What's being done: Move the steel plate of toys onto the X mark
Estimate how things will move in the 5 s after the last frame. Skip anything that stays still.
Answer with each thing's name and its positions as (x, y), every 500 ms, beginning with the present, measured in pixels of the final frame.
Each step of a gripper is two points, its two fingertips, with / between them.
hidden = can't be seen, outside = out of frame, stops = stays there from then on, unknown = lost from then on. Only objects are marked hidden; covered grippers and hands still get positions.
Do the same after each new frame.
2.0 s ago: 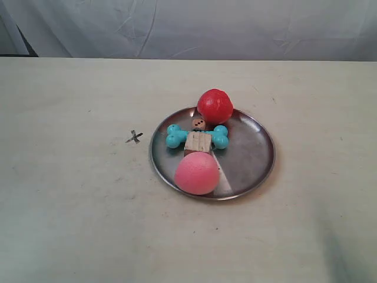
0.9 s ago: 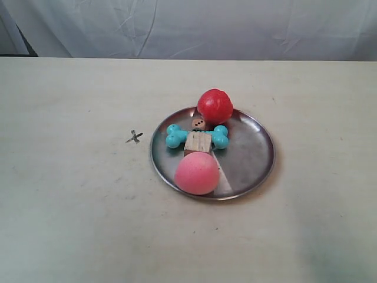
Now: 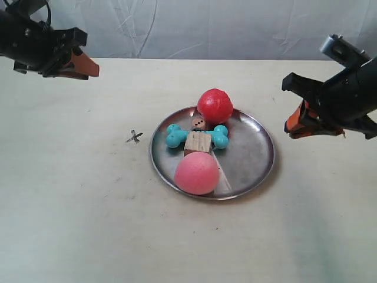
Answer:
robot's left gripper: (89, 75)/(98, 71) (132, 75)/(148, 77) (156, 90)/(167, 94) (163, 102)/(174, 106) (173, 116)/(184, 120) stops
robot's right gripper: (286, 127)/(295, 132) (254, 165)/(279, 183) (253, 163)/(277, 184) (256, 158)/(279, 178) (242, 163)/(265, 183) (236, 169)/(259, 190) (237, 172)/(261, 192) (257, 172)/(280, 194) (260, 173)/(282, 196) (250, 170)/(271, 192) (241, 165)/(262, 187)

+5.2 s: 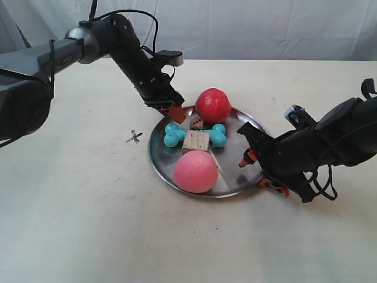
round steel plate: (210, 151) (204, 146) (204, 147) (202, 148) (198, 145) (185, 139) (145, 130) (137, 147) stops
robot's left gripper: (172, 116)/(183, 121) (169, 115)/(172, 117) (168, 115)/(172, 117) (167, 113)/(170, 115) (163, 104)/(166, 105) (150, 104)/(153, 106) (101, 97)/(104, 99) (99, 113)/(105, 116) (87, 105)/(105, 111) (74, 51)/(74, 51) outside
robot's right gripper: (241, 165)/(258, 183) (248, 171)/(250, 173) (248, 175)/(250, 177) (246, 179)/(248, 181) (243, 177)/(245, 179) (234, 168)/(235, 169) (184, 158)/(186, 159) (180, 168)/(188, 174) (176, 159)/(195, 172) (252, 118)/(253, 118) (348, 52)/(348, 52)

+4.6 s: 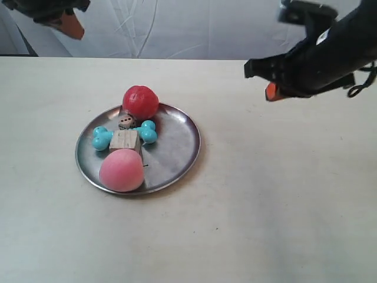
robot's left gripper: (79, 34)/(80, 34) outside (3, 100)/(3, 100) (4, 102)/(4, 102) (4, 102)/(4, 102) (4, 102)/(4, 102) (2, 102)/(2, 102) outside outside outside outside
robot's right gripper: (267, 98)/(267, 98) (356, 72)/(356, 72) (359, 110)/(360, 110) (371, 108)/(371, 108) outside outside stops

